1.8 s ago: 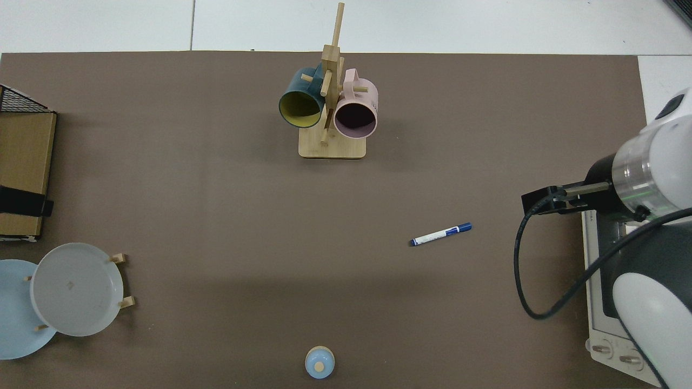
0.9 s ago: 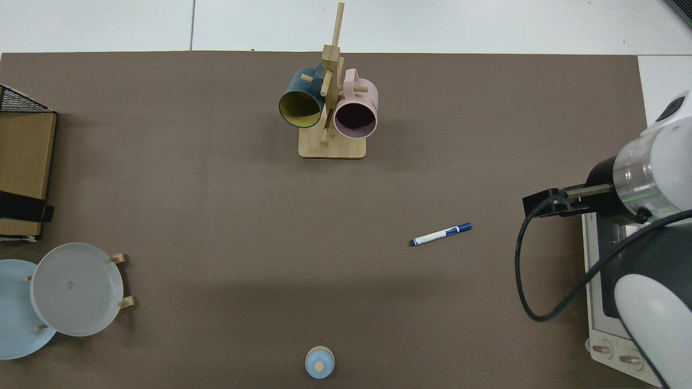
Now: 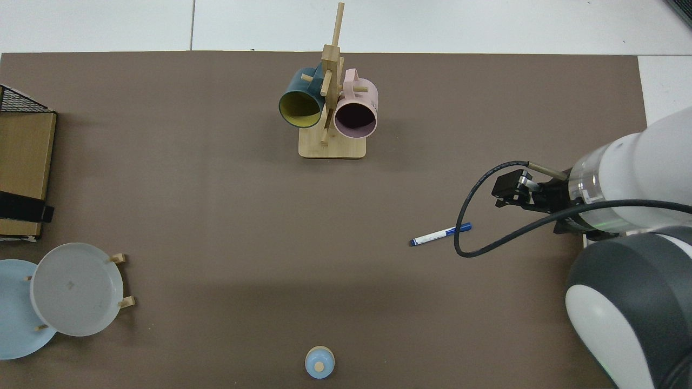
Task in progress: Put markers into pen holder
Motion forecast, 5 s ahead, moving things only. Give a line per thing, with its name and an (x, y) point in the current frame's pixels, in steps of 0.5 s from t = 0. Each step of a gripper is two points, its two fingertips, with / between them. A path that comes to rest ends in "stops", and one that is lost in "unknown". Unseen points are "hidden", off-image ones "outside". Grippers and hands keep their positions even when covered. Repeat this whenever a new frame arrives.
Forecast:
robot's left gripper: (45, 216)/outside (44, 216)/outside (47, 218)/outside (49, 222)/outside (49, 226)/outside (48, 227)/outside (48, 231)/outside (50, 234)/outside stops
robot's right gripper: (558, 227)/(503, 202) (517, 246)/(480, 207) (488, 249)/(468, 207) (481, 252)/(465, 213) (473, 254)/(459, 217) (458, 253)/(444, 218) (458, 250)/(445, 216) (458, 247)/(446, 217) (453, 234)/(447, 219) (452, 229)/(449, 222) (457, 224)/(454, 216)

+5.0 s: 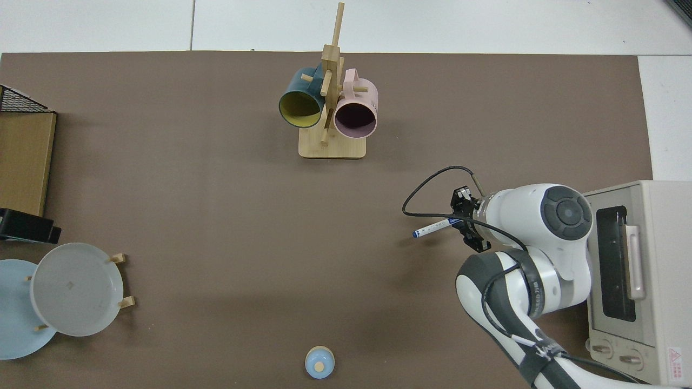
blue and white marker: (446, 225) (457, 220) (464, 232) (448, 244) (419, 247) (398, 245) (381, 244) (377, 245) stops
robot's left gripper: (52, 237)/outside (52, 237)/outside (59, 238)/outside (84, 239)/(24, 224) (163, 248)/(114, 214) (217, 239)/(186, 187) (277, 239)/(255, 184) (352, 266)/(335, 213) (381, 269)/(367, 220) (383, 268)/(369, 223) (381, 261)/(371, 230)
robot's right gripper: (457, 224)/(454, 216) (469, 219)/(466, 210) (485, 232)/(480, 221) (469, 243)/(465, 232) (434, 251)/(432, 239) (418, 247)/(416, 235) (398, 250)/(396, 238) (395, 249)/(394, 237) (395, 249)/(394, 237) (391, 252)/(389, 240) (390, 253)/(388, 241)

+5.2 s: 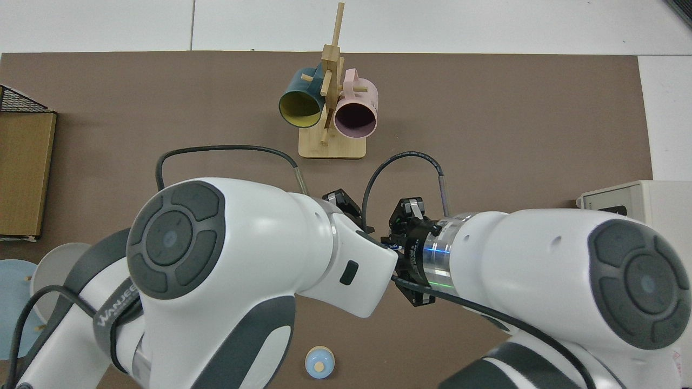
blue and white marker: (376, 249) (377, 245) (377, 245) (369, 238) (364, 234) (353, 226) (303, 202) (266, 200) (223, 200) (135, 190) (15, 174)
robot's left gripper: (379, 257)/(371, 232) (377, 252)/(374, 240) (377, 252)/(374, 240) (372, 247)/(368, 235) (367, 243)/(363, 232) (355, 234)/(351, 223) (311, 210)/(306, 201) (272, 207)/(266, 198) (229, 208)/(223, 200) (130, 202)/(123, 192) outside
robot's right gripper: (390, 253)/(389, 241) (393, 249)/(391, 237) (393, 249)/(391, 237) (395, 257)/(390, 227) (414, 269)/(402, 210) (477, 255)/(442, 208) (512, 235)/(457, 219) (546, 211)/(489, 210) (573, 181)/(513, 189) (586, 176)/(526, 184) (583, 179)/(524, 188)

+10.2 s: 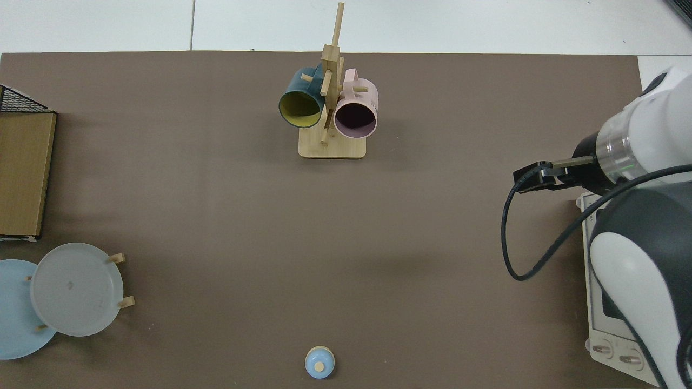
robot's left gripper: outside outside outside outside outside outside outside outside (83, 203)/(32, 170) (118, 208)/(61, 190) (114, 208)/(56, 191)

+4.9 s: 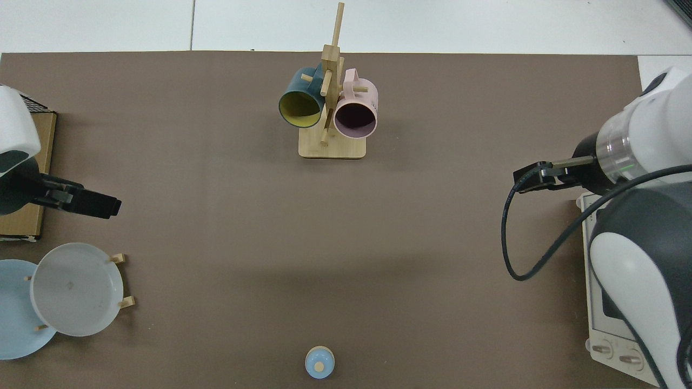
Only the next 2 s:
robot's left gripper: (115, 208)/(56, 191) (111, 207)/(51, 190) (115, 199)/(57, 183) (117, 193)/(59, 180) (115, 183)/(56, 171)

